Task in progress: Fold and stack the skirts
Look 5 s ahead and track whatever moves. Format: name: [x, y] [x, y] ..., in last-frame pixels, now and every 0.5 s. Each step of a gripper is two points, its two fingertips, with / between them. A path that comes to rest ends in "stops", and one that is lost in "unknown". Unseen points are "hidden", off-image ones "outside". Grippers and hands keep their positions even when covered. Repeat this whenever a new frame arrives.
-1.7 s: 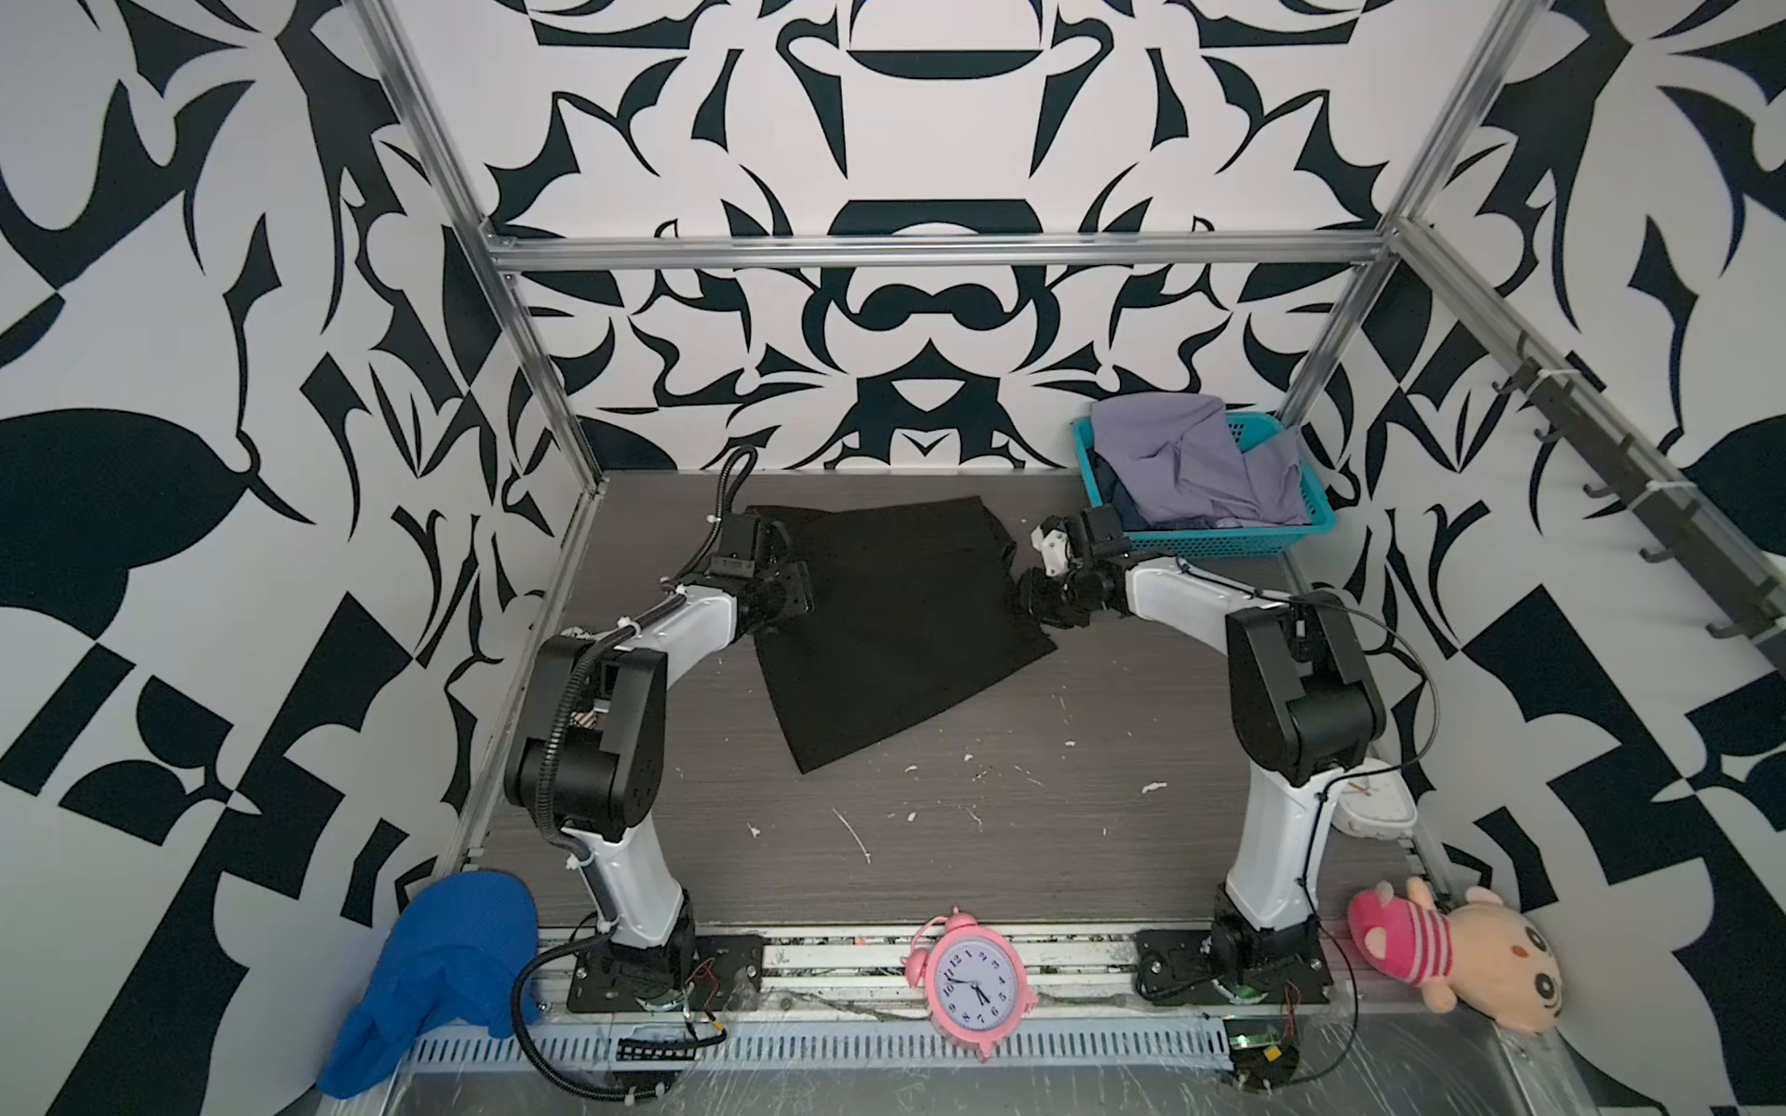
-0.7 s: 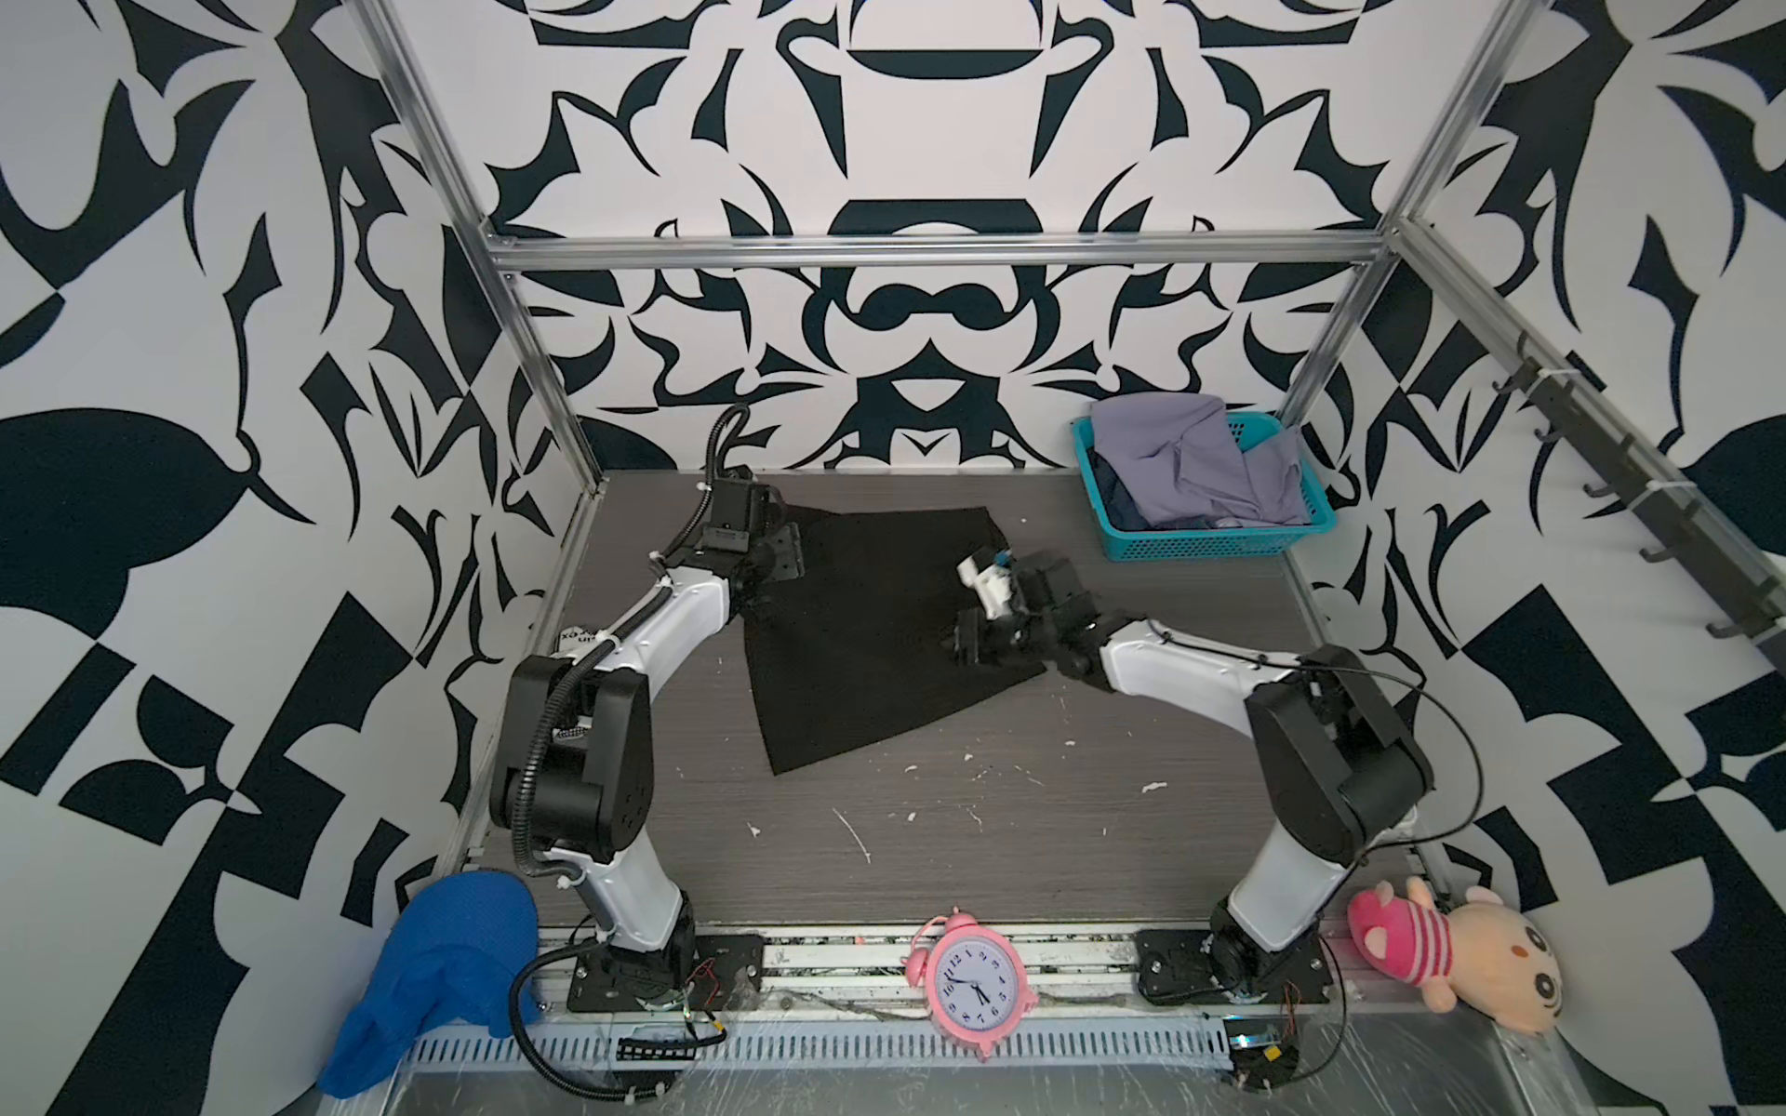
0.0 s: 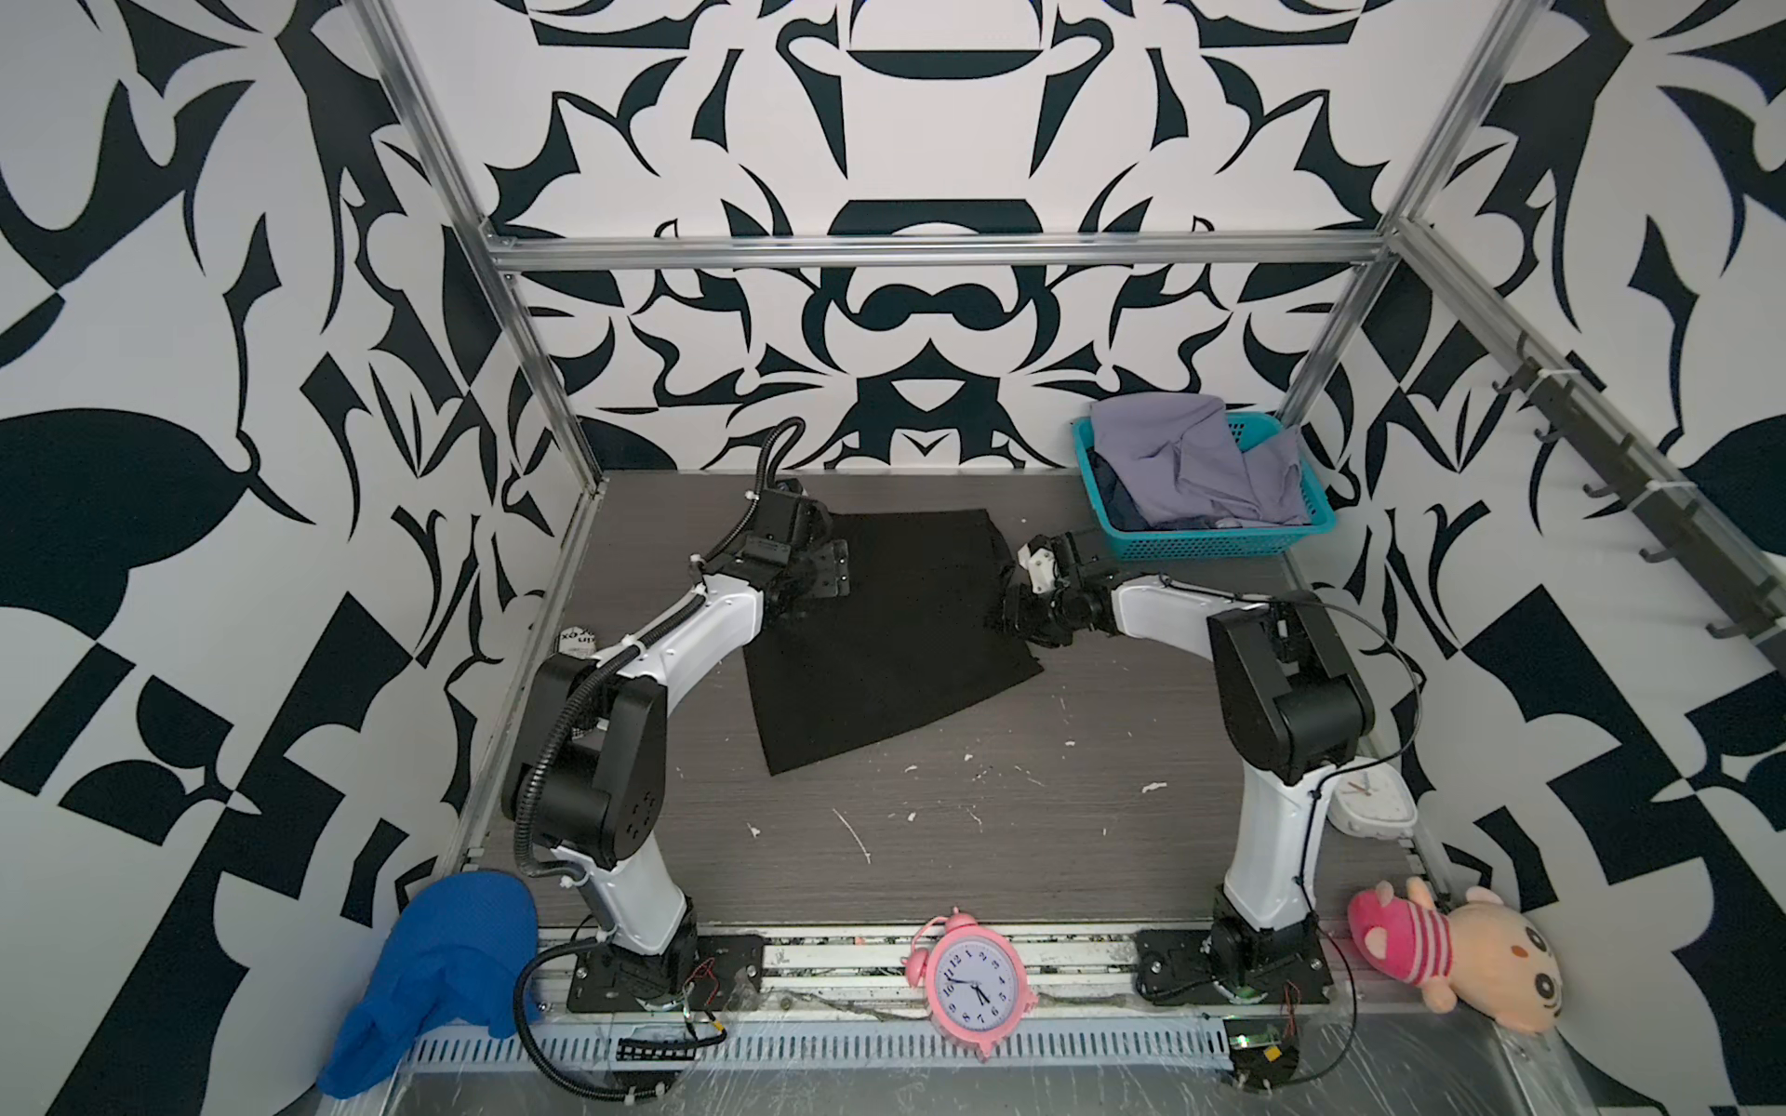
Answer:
black skirt: [876, 622] [811, 640] [784, 647] [784, 647] [781, 644] [776, 636] stops
robot's left gripper: [788, 567]/[842, 562] [785, 572]/[838, 567] [839, 616]/[904, 631] [850, 713]/[889, 722] [860, 707]/[861, 708] [852, 675]/[853, 675] [858, 656]/[859, 656] stops
robot's right gripper: [984, 624]/[1006, 631] [873, 732]/[894, 733] [975, 651]/[985, 652] [992, 660]/[1001, 664] [965, 674]/[973, 677] [918, 669]/[928, 672] [869, 647]/[877, 649] [856, 630]/[867, 632] [884, 615]/[899, 614] [902, 693]/[910, 693] [872, 644]/[876, 644]

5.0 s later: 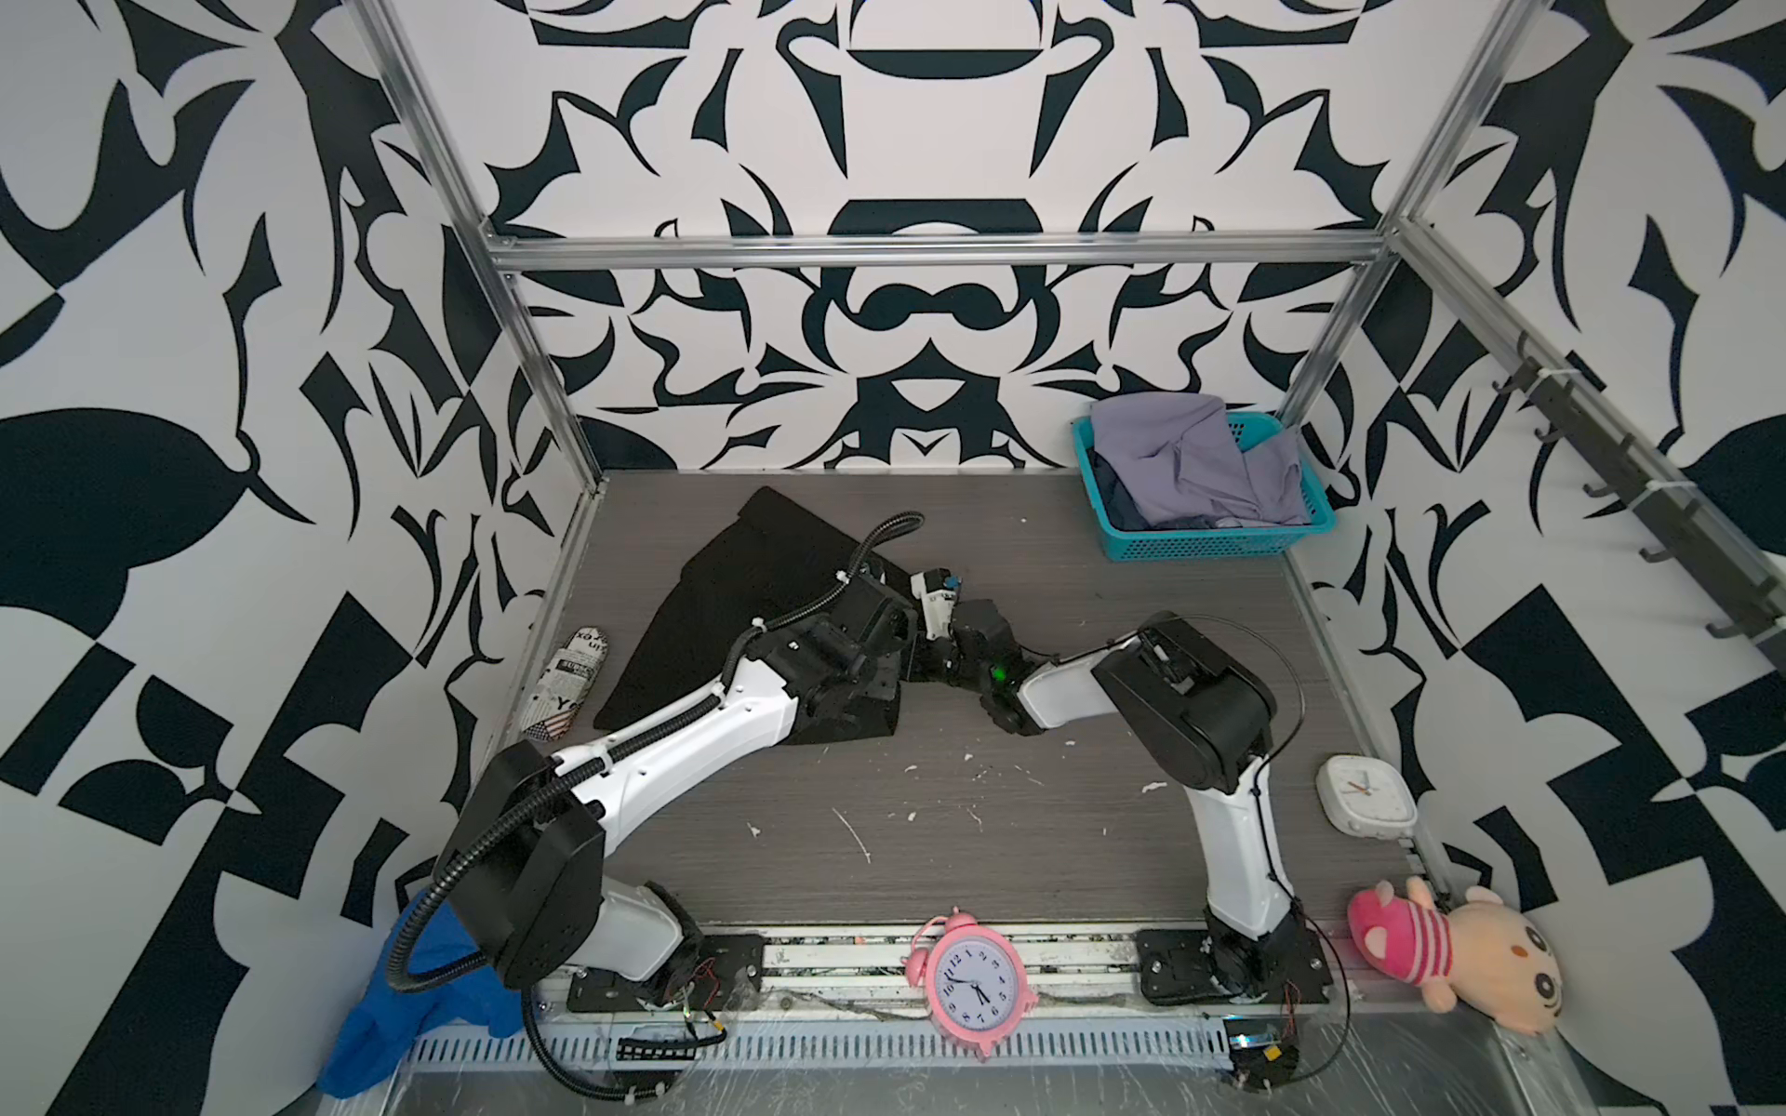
black skirt: [767, 628] [770, 625] [791, 631] [801, 633] [798, 633] [795, 633] [809, 634] [823, 636] [829, 638] stops
robot's left gripper: [870, 650]/[871, 650] [873, 642]/[873, 642] [879, 636]/[879, 636] [888, 638]/[888, 638] [894, 634]/[895, 634] [899, 636]/[899, 637] [913, 638]/[913, 638] [931, 645]/[932, 645] [948, 648]/[948, 648] stops
robot's right gripper: [872, 644]/[876, 644] [874, 633]/[878, 633] [944, 673]/[948, 674] [953, 660]/[954, 660] [899, 631]/[900, 631] [902, 627]/[911, 627] [968, 571]/[980, 574] [970, 607]/[982, 613] [912, 618]/[917, 620] [892, 615]/[910, 621] [947, 578]/[975, 583]

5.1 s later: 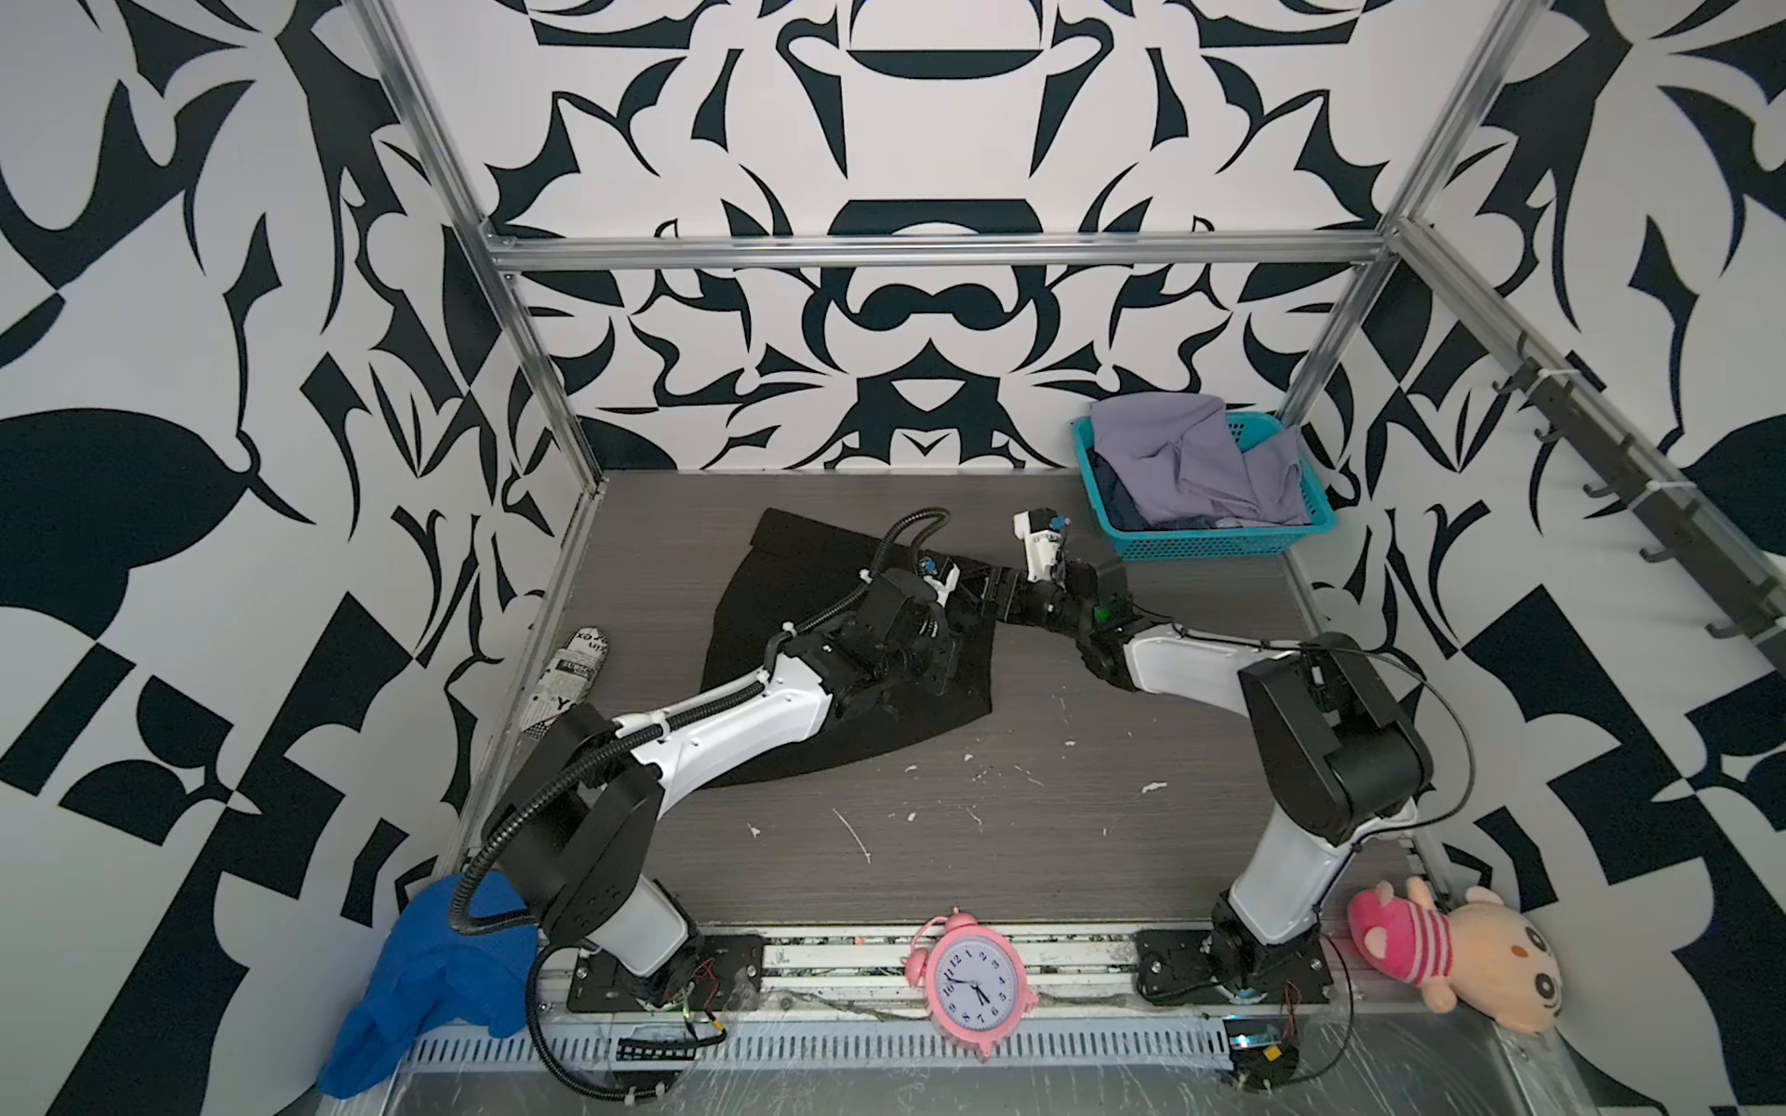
robot's left gripper: [951, 638]/[951, 638] [963, 646]/[963, 647] [990, 653]/[992, 653] [1001, 652]/[1004, 654] [959, 576]/[1000, 598] [959, 626]/[984, 635] [965, 651]/[989, 661] [945, 697]/[970, 707] [938, 669]/[970, 684] [789, 640]/[828, 630] [784, 686]/[818, 671]
robot's right gripper: [954, 581]/[982, 586] [992, 590]/[1003, 595] [1004, 612]/[1005, 613] [954, 617]/[957, 618] [970, 598]/[974, 599] [1006, 587]/[1020, 590] [970, 583]/[986, 586] [957, 577]/[970, 579] [989, 563]/[1005, 567] [972, 603]/[989, 604] [992, 619]/[1005, 621]

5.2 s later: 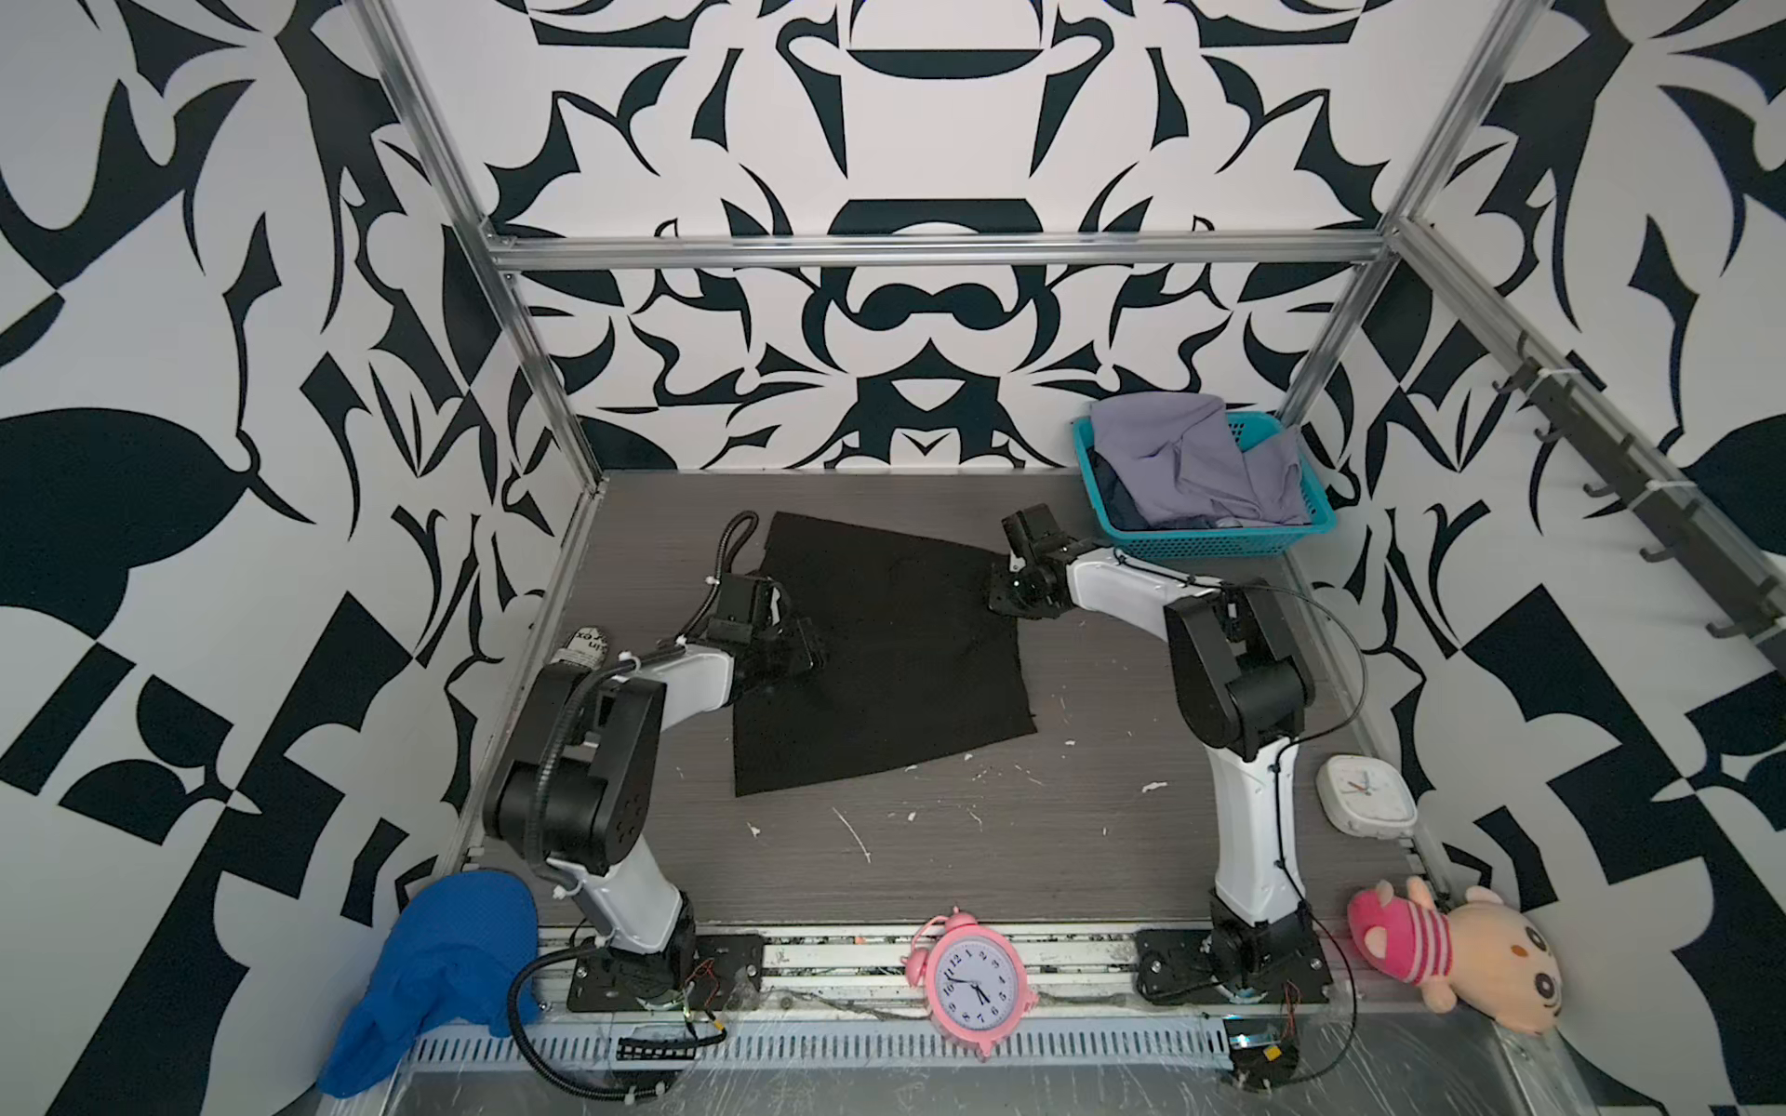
black skirt: [874, 647] [896, 614] [899, 608] [899, 608] [895, 612] [886, 615] [885, 618] [894, 628] [906, 642] [912, 643] [910, 625]
robot's left gripper: [791, 659]/[824, 645] [800, 581]/[832, 569] [741, 696]/[784, 667] [758, 763]/[793, 729] [792, 731]/[796, 727] [780, 737]/[781, 736] [767, 722]/[769, 721] [751, 704]/[753, 703] [779, 621]/[780, 620] [812, 542]/[814, 541] [808, 557]/[810, 557]
robot's right gripper: [999, 600]/[1011, 603] [1017, 555]/[1034, 560] [1035, 640]/[1061, 650] [1034, 689]/[1057, 706] [1034, 682]/[1055, 699] [1028, 678]/[1048, 696] [1025, 690]/[1026, 690] [1062, 704]/[1063, 705] [1071, 686]/[1072, 687] [1077, 650]/[1077, 651] [1062, 640]/[1063, 641]

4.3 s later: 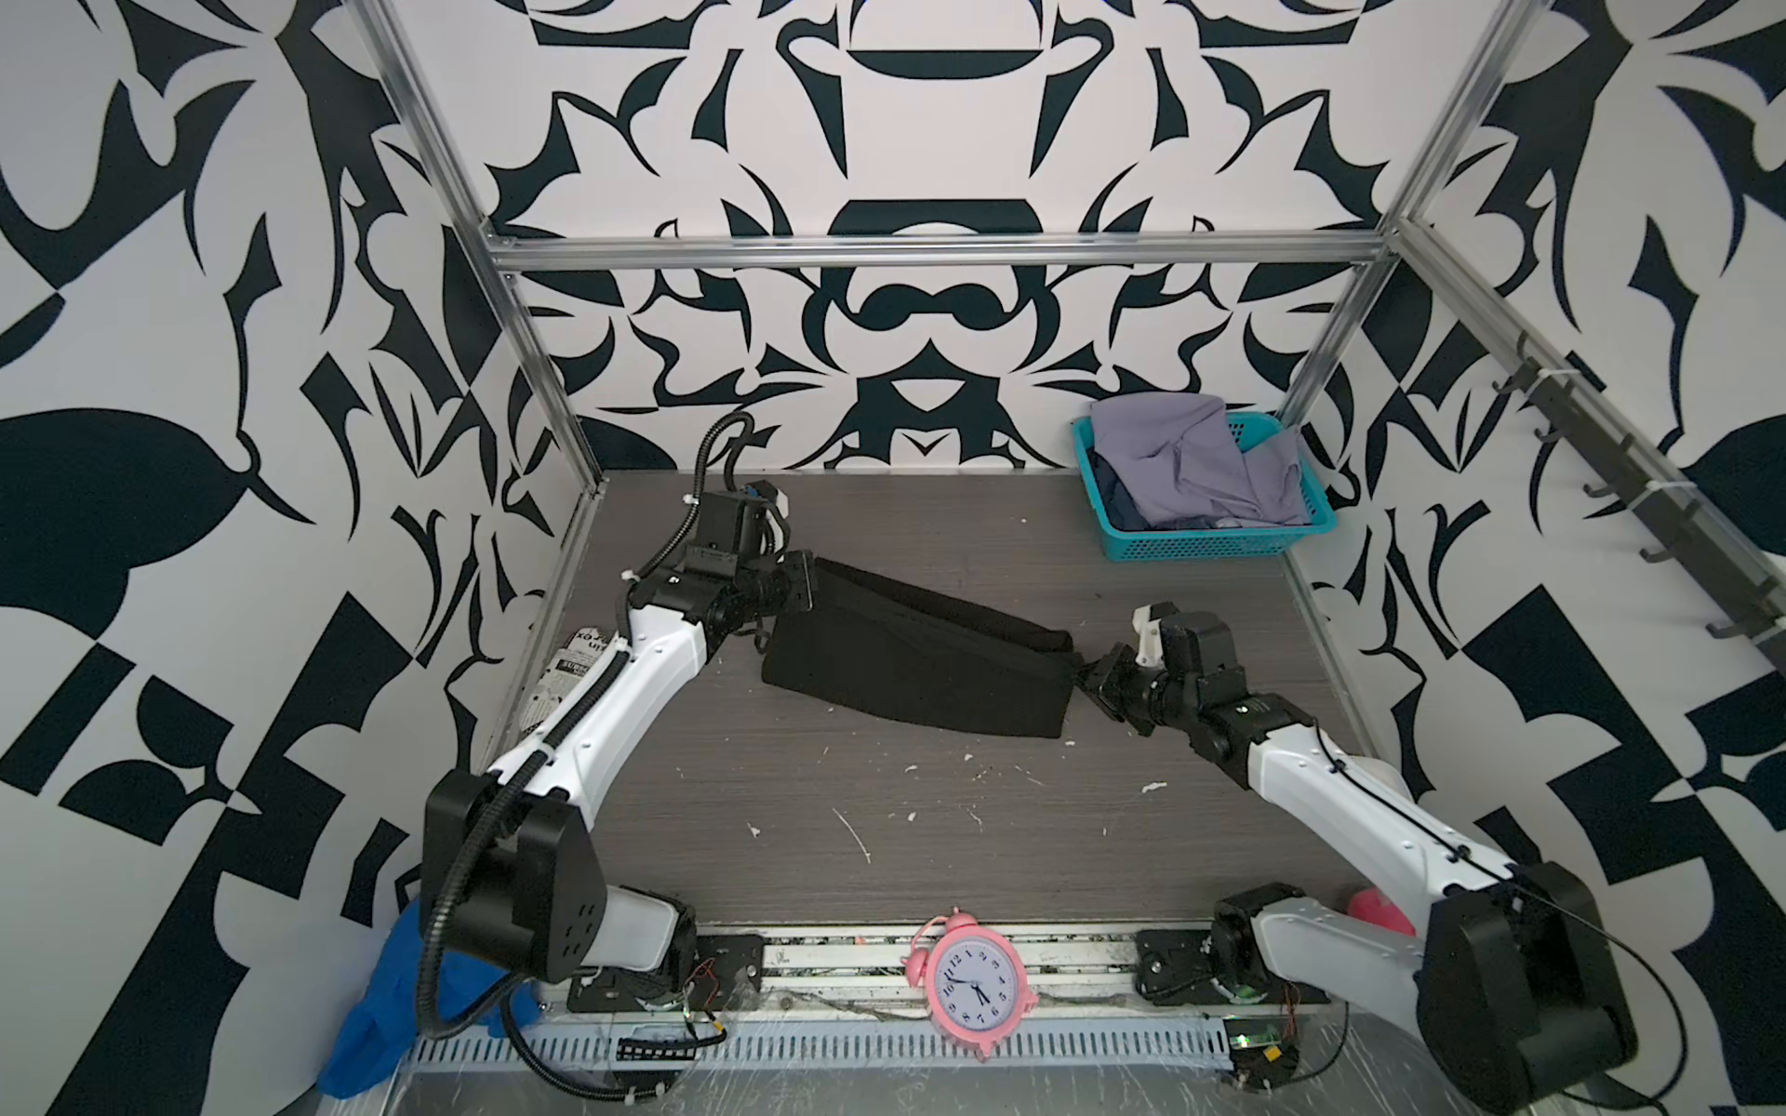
black skirt: [912, 650] [911, 632] [909, 615] [907, 597] [903, 575] [913, 577] [927, 596] [914, 629] stops
robot's left gripper: [805, 575]/[807, 575] [812, 556]/[814, 556] [809, 524]/[810, 524] [815, 521]/[817, 521] [806, 511]/[808, 511] [799, 522]/[800, 522] [772, 534]/[773, 534] [781, 551]/[782, 551] [777, 610]/[778, 610] [793, 580]/[795, 580] [816, 548]/[817, 548]
robot's right gripper: [1076, 674]/[1077, 675] [1069, 648]/[1070, 648] [1062, 620]/[1063, 621] [1057, 613]/[1058, 615] [1063, 595]/[1064, 596] [1068, 589]/[1069, 590] [1086, 606]/[1087, 607] [1076, 625]/[1077, 625] [1073, 713]/[1074, 714] [1075, 686]/[1076, 687] [1079, 664]/[1080, 665]

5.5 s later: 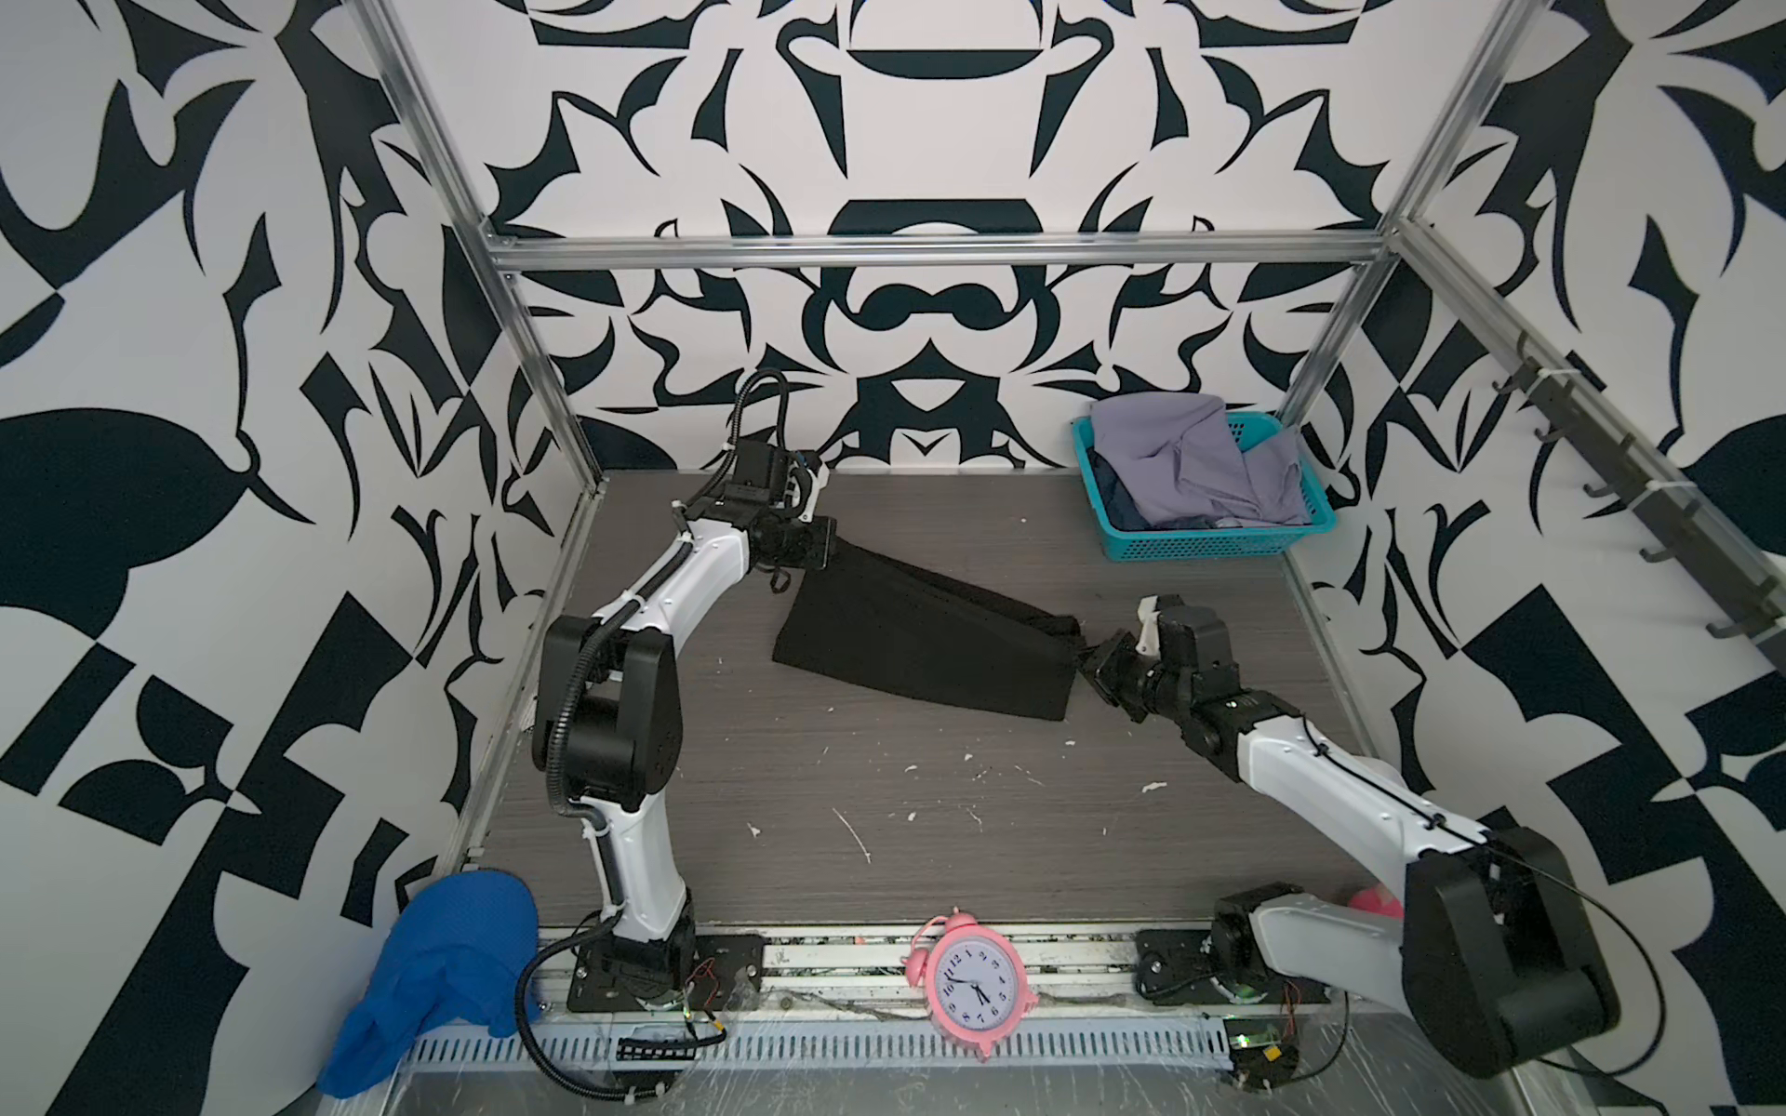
black skirt: [921, 633] [960, 639] [963, 636] [955, 636] [948, 636] [942, 631] [937, 625] [932, 619] [920, 619] [907, 619] [911, 632]
robot's left gripper: [825, 544]/[828, 544] [766, 479]/[801, 482] [804, 565]/[844, 569] [838, 528]/[883, 537] [865, 563]/[891, 569] [870, 563]/[871, 563] [846, 538]/[846, 539] [817, 547]/[817, 547] [765, 554]/[803, 555] [808, 562]/[836, 562] [812, 612]/[835, 609]
robot's right gripper: [1079, 657]/[1080, 658] [1103, 620]/[1118, 638] [1100, 588]/[1124, 606] [1093, 617]/[1124, 638] [1090, 635]/[1108, 647] [1103, 619]/[1103, 619] [1102, 608]/[1102, 608] [1082, 581]/[1082, 581] [1060, 555]/[1079, 570] [1012, 543]/[1012, 543] [1004, 592]/[1004, 592]

